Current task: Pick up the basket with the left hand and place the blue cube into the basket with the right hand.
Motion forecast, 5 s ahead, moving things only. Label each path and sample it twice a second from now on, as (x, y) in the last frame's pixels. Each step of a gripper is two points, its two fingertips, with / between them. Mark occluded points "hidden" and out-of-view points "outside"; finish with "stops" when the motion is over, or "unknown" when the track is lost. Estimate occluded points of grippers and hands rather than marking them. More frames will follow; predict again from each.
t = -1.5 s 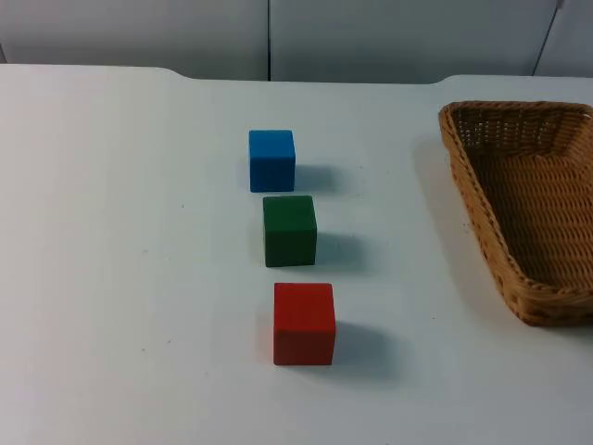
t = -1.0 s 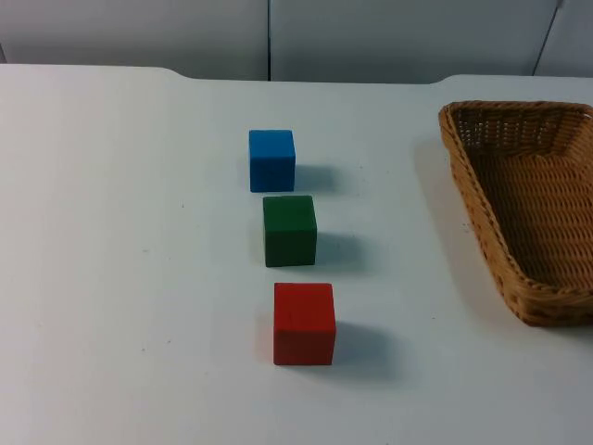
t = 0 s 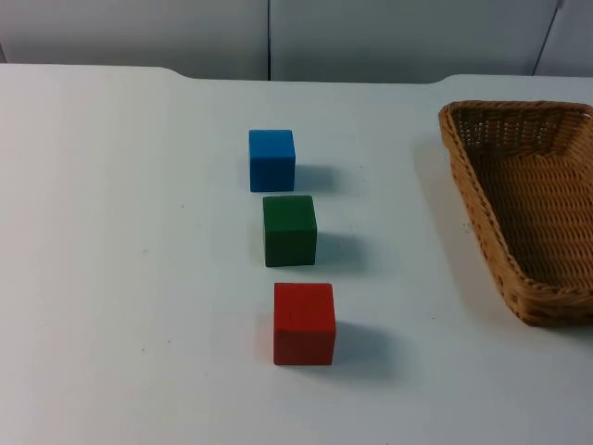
brown wicker basket: (552, 210) (552, 210) (552, 210) (552, 210) (552, 210) (552, 210) (552, 210) (552, 210) (552, 210) (554, 245) (534, 219)
robot's left gripper: outside outside (325, 13)/outside (425, 101)/(519, 82) (448, 182)/(535, 177) (450, 202)/(534, 198) (446, 206)/(528, 204) (454, 218)/(537, 219) (462, 224)/(521, 225) (488, 215)/(502, 214) (475, 195)/(486, 195)

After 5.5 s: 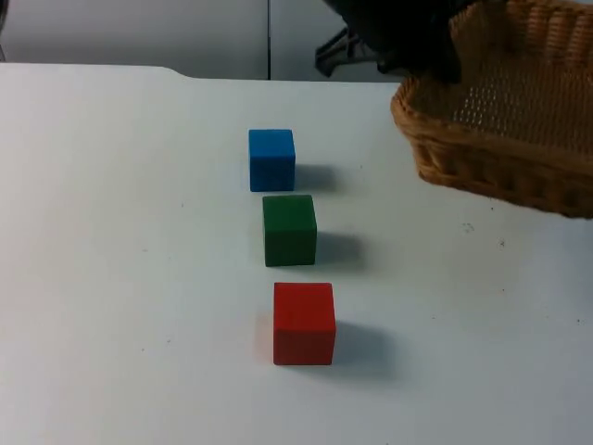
brown wicker basket: (524, 105) (491, 9) (356, 56) (214, 84) (73, 113) (46, 136) (46, 148) stops
robot's left gripper: (451, 80)/(462, 75) outside (266, 11)/(276, 5) (10, 6)/outside outside outside stops
robot's right gripper: outside outside outside outside outside outside outside outside outside (246, 40)/(341, 44) (225, 97)/(309, 104)

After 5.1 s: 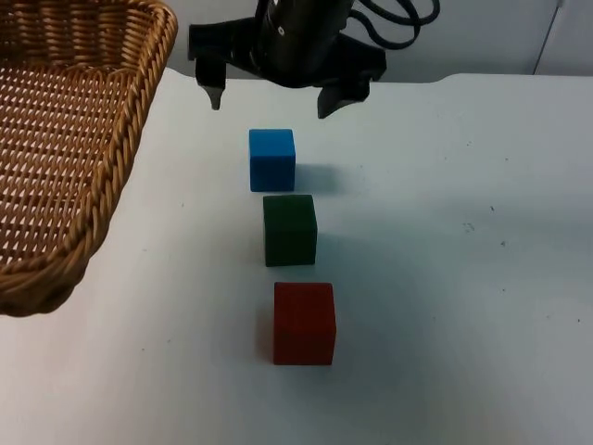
blue cube: (271, 160) (271, 160) (271, 160) (271, 160) (271, 160) (271, 160) (274, 160) (276, 160) (288, 148) hidden hidden
robot's right gripper: (225, 104)/(308, 111) (250, 133)/(325, 137) (237, 132)/(309, 138) (236, 128)/(304, 134) (241, 151)/(307, 155) (243, 150)/(299, 154) (249, 150)/(294, 153) (253, 150)/(292, 152) (264, 103)/(306, 104) outside outside

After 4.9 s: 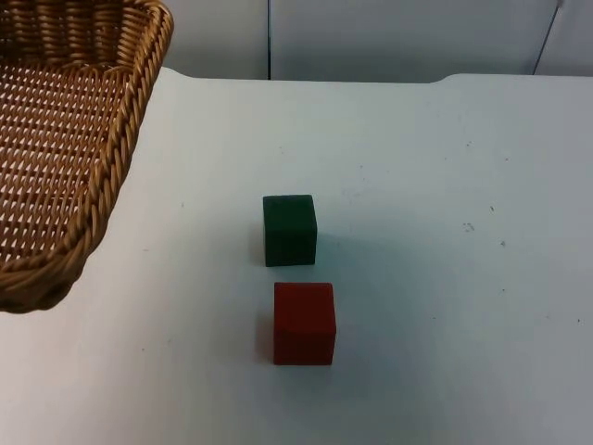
brown wicker basket: (44, 145) (44, 146) (45, 147) (50, 151) (61, 158) (72, 164) (77, 182) (81, 216) (82, 232) (80, 235) (80, 237)
blue cube: hidden hidden hidden (29, 117) (46, 125) (63, 134) (74, 153) (83, 190) (87, 206) (88, 209) (88, 211)
robot's right gripper: outside outside/(20, 46) outside/(24, 77) outside/(50, 16) outside outside stops

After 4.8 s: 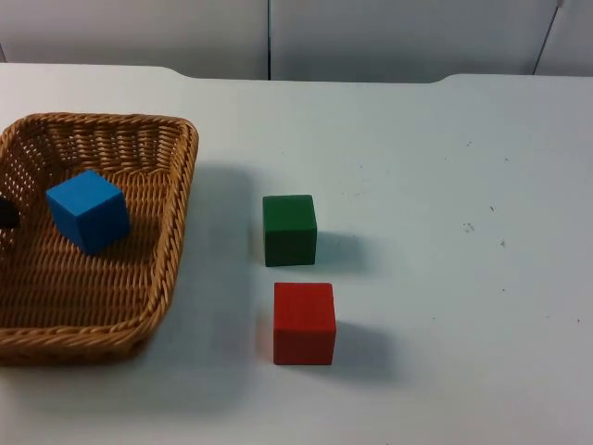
robot's left gripper: outside/(6, 224) outside outside stops

